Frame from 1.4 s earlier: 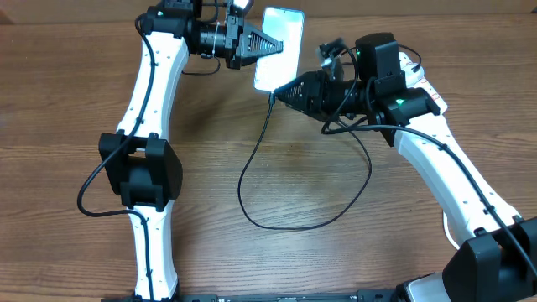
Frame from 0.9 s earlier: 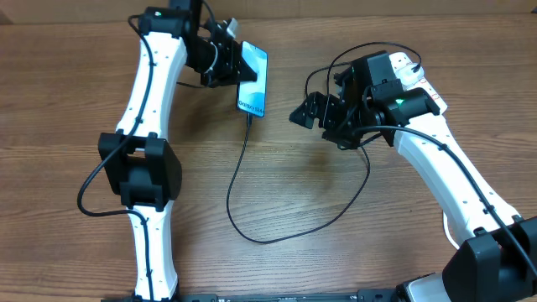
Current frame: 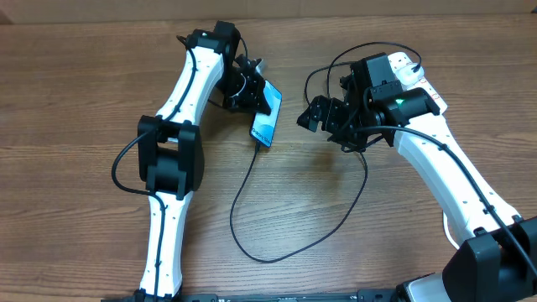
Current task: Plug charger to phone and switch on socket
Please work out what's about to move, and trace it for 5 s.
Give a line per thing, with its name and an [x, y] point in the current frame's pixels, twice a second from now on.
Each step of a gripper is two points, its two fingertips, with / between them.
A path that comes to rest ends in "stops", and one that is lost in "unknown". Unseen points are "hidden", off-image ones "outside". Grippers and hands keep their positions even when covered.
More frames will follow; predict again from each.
robot's left gripper: [267, 111]/[267, 111] [268, 109]/[268, 108] [257, 113]/[263, 112] [245, 119]/[259, 117] [212, 66]/[251, 61] [164, 73]/[218, 72] [156, 148]/[211, 153] [145, 224]/[196, 229] [154, 225]/[203, 225] stops
robot's right gripper: [301, 123]/[333, 137] [301, 123]/[333, 137] [301, 123]/[333, 137] [302, 125]/[337, 140] [305, 129]/[340, 144] [306, 140]/[342, 155] [306, 143]/[342, 160] [306, 145]/[341, 161] [307, 144]/[342, 158] [375, 74]/[411, 97] [433, 27]/[475, 46]

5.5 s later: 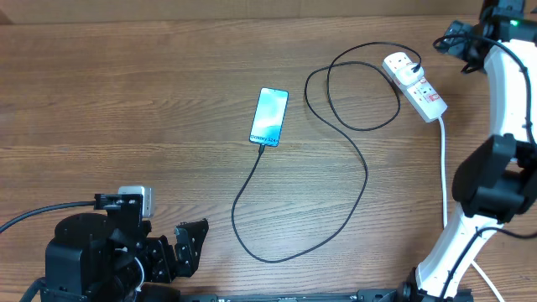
robot's right gripper: [449, 47]/[487, 64] [439, 71]/[474, 88] [435, 70]/[469, 86] [429, 78]/[463, 95] [426, 79]/[459, 96] [425, 80]/[457, 97] [423, 81]/[455, 99] [421, 86]/[453, 105] [468, 55]/[508, 86] [418, 82]/[467, 105] [403, 166]/[454, 183]

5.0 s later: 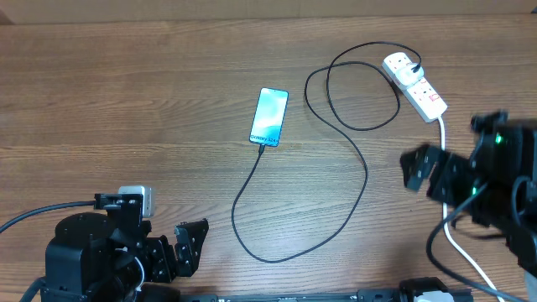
robot's right gripper: [403, 166]/[454, 183] [397, 174]/[446, 190] [396, 166]/[445, 179] [397, 187]/[445, 194] [384, 187]/[429, 184] [366, 178]/[408, 166] [366, 174]/[409, 161] [364, 177]/[407, 164] [372, 173]/[416, 165] stops

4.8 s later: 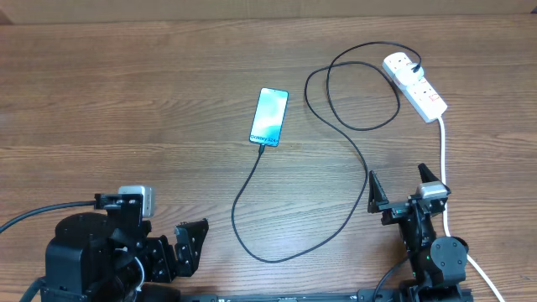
robot's left gripper: [155, 226]/[203, 225] [155, 226]/[203, 225] [155, 226]/[203, 225] [154, 225]/[202, 224] [151, 171]/[201, 181] [142, 176]/[193, 187] [131, 165]/[184, 173] [120, 170]/[170, 168] [117, 178]/[163, 168] [120, 184]/[165, 174] [121, 184]/[166, 175]

